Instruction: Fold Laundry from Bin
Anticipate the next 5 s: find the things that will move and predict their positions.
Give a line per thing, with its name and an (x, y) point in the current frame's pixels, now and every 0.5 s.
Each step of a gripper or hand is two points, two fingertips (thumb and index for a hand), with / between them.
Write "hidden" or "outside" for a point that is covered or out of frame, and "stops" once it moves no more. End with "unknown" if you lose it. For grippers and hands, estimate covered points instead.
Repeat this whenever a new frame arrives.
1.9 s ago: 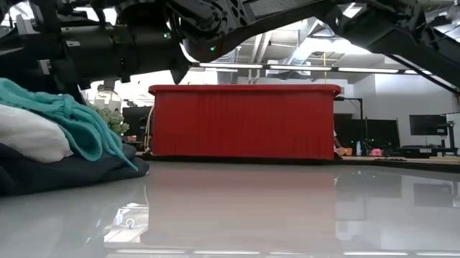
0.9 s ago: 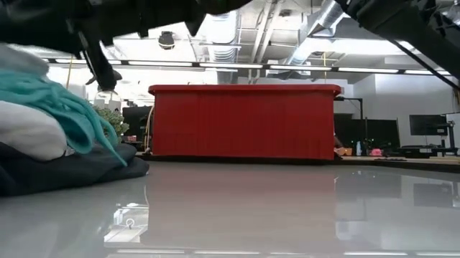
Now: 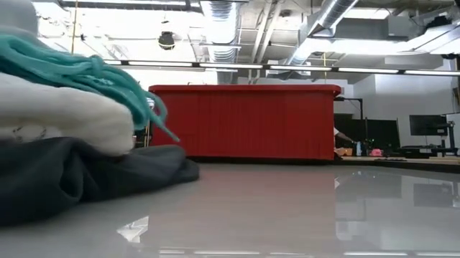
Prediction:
dark gray folded garment: (75, 178) (159, 174) (215, 169) (224, 168) (224, 168) (224, 168) (224, 168) (216, 168) (217, 169) (215, 169) (210, 169)
white lace garment: (57, 115) (168, 112) (239, 118) (251, 120) (251, 120) (251, 120) (251, 120) (244, 120) (243, 119) (240, 118) (235, 118)
teal shorts with white mesh lining: (61, 70) (139, 56) (202, 65) (212, 69) (212, 70) (212, 70) (212, 70) (208, 70) (205, 69) stops
robot's left gripper: outside (95, 156)/(95, 156) (186, 106)/(186, 105) (178, 2)/outside outside (93, 51)/(104, 20) (117, 106)/(131, 70) (124, 106)/(137, 69) (122, 105)/(135, 68) (121, 110)/(135, 74) (123, 109)/(136, 73)
robot's right gripper: outside outside outside outside (357, 21)/(378, 29) (355, 64)/(386, 87) (358, 124)/(393, 146) (326, 155)/(361, 180) (379, 140)/(425, 168) (344, 165)/(383, 191) (322, 136)/(353, 167)

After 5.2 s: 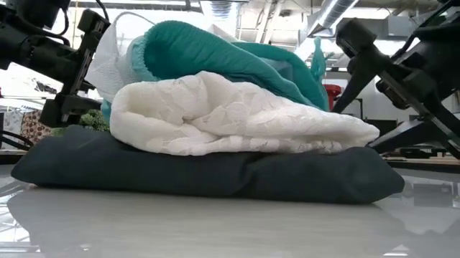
dark gray folded garment: (208, 168) (206, 170) (206, 170) (206, 170) (205, 170) (201, 168) (188, 166) (185, 166) (180, 165) (173, 163) (165, 161)
white lace garment: (233, 118) (226, 117) (226, 117) (226, 117) (227, 117) (227, 118) (220, 120) (218, 120) (214, 121) (207, 121) (200, 121)
teal shorts with white mesh lining: (201, 68) (195, 67) (195, 67) (195, 67) (196, 67) (195, 70) (189, 74) (187, 75) (182, 77) (174, 80) (166, 83)
robot's left gripper: (122, 110)/(136, 75) (120, 113)/(135, 78) (118, 116)/(134, 82) (117, 117)/(134, 83) (117, 117)/(134, 83) (116, 117)/(133, 83) (81, 136)/(109, 102) (87, 137)/(113, 101) (90, 171)/(119, 131) (100, 172)/(129, 132) (117, 159)/(127, 146)
robot's right gripper: (321, 126)/(349, 159) (342, 98)/(370, 138) (350, 114)/(378, 152) (362, 119)/(391, 172) (356, 168)/(393, 211) (321, 164)/(349, 196) (310, 164)/(337, 195) (305, 163)/(331, 194) (303, 162)/(329, 193) (259, 155)/(284, 182) (252, 160)/(256, 165)

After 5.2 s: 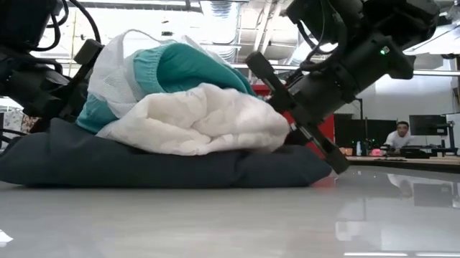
dark gray folded garment: (162, 161) (165, 149) (191, 126) (208, 95) (220, 64) (230, 44) (230, 68) (230, 92) hidden hidden hidden
white lace garment: (198, 121) (198, 104) (215, 75) (224, 49) (231, 25) (236, 12) (235, 44) (234, 77) hidden hidden hidden
teal shorts with white mesh lining: (162, 84) (169, 61) (188, 39) (198, 24) (204, 11) (210, 7) (220, 38) (230, 69) hidden hidden hidden
hand on the left: outside outside outside outside outside outside outside outside outside (73, 32)/(97, 44) (63, 39)/(92, 46)
robot's left gripper: (123, 153)/(128, 146) (139, 131)/(144, 124) (170, 92)/(174, 86) (193, 55)/(196, 49) (197, 9)/(199, 3) (217, 20)/(219, 15) (229, 41)/(230, 38) (222, 90)/(224, 88) (221, 125)/(225, 122) (216, 128)/(222, 124) (211, 131)/(219, 126)
robot's right gripper: (240, 148)/(244, 153) (231, 134)/(235, 139) (230, 88)/(233, 93) (225, 51)/(228, 55) (226, 2)/(228, 6) (242, 12)/(244, 15) (238, 36)/(239, 39) (231, 91)/(232, 93) (246, 115)/(248, 117) (255, 122)/(263, 127) (260, 124)/(269, 129)

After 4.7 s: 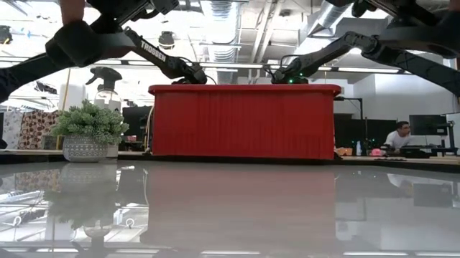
hand on the left: (73, 32)/(97, 44) (59, 42)/(90, 47) outside outside outside outside outside outside outside (111, 27)/(90, 54) (114, 27)/(86, 71)
hand on the right: outside outside outside outside outside outside outside outside outside (302, 13)/(320, 63) (311, 53)/(339, 103)
robot's left gripper: (213, 130)/(220, 125) (211, 131)/(219, 126) (201, 135)/(216, 125) (195, 134)/(211, 124) (198, 129)/(213, 118) (200, 114)/(213, 102) (220, 84)/(229, 69) (220, 90)/(229, 75) (229, 91)/(234, 81) (225, 115)/(225, 115) (217, 135)/(217, 135)
robot's right gripper: (259, 124)/(269, 130) (260, 124)/(270, 129) (259, 123)/(269, 129) (262, 114)/(271, 120) (262, 108)/(270, 115) (260, 98)/(268, 105) (245, 76)/(249, 82) (245, 77)/(246, 78) (233, 95)/(233, 95) (232, 119)/(232, 119) (236, 134)/(236, 134)

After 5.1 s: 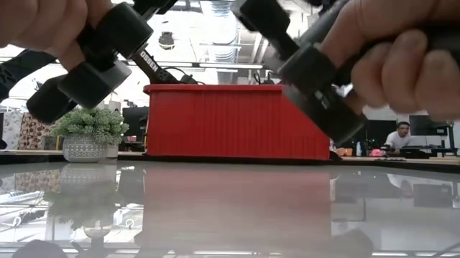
hand on the left: (115, 27)/(85, 75) outside outside outside (184, 40)/(162, 77) (162, 85)/(134, 120) (181, 4)/(162, 42) outside outside outside outside
hand on the right: (313, 63)/(344, 113) (315, 35)/(339, 73) (316, 8)/(334, 33) (305, 9)/(325, 25) (283, 54)/(302, 89) (289, 112)/(313, 147) (302, 13)/(318, 61) outside outside outside outside
robot's left gripper: (216, 136)/(216, 136) (219, 137)/(219, 137) (227, 112)/(227, 112) (221, 100)/(221, 100) (229, 119)/(229, 119) (226, 142)/(226, 142) (230, 120)/(230, 120) (234, 76)/(234, 76) outside outside outside
robot's right gripper: (236, 138)/(236, 138) (235, 136)/(235, 136) (239, 112)/(239, 112) (237, 99)/(238, 99) (235, 119)/(235, 120) (234, 143)/(234, 143) (240, 120)/(240, 120) (249, 72)/(249, 73) (273, 10)/(273, 11) outside outside

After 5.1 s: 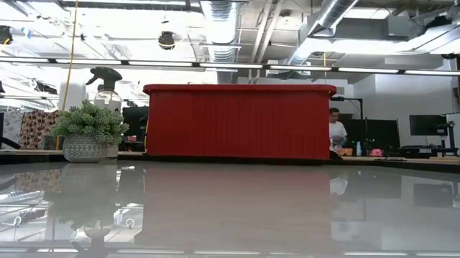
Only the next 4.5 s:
robot's left gripper: outside outside outside outside outside (115, 11)/(115, 11) (120, 31)/(120, 31) (122, 60)/(122, 60) (118, 68)/(118, 68) (119, 70)/(119, 70)
robot's right gripper: outside outside outside outside outside outside (408, 24)/(404, 26) (407, 40)/(403, 42) stops

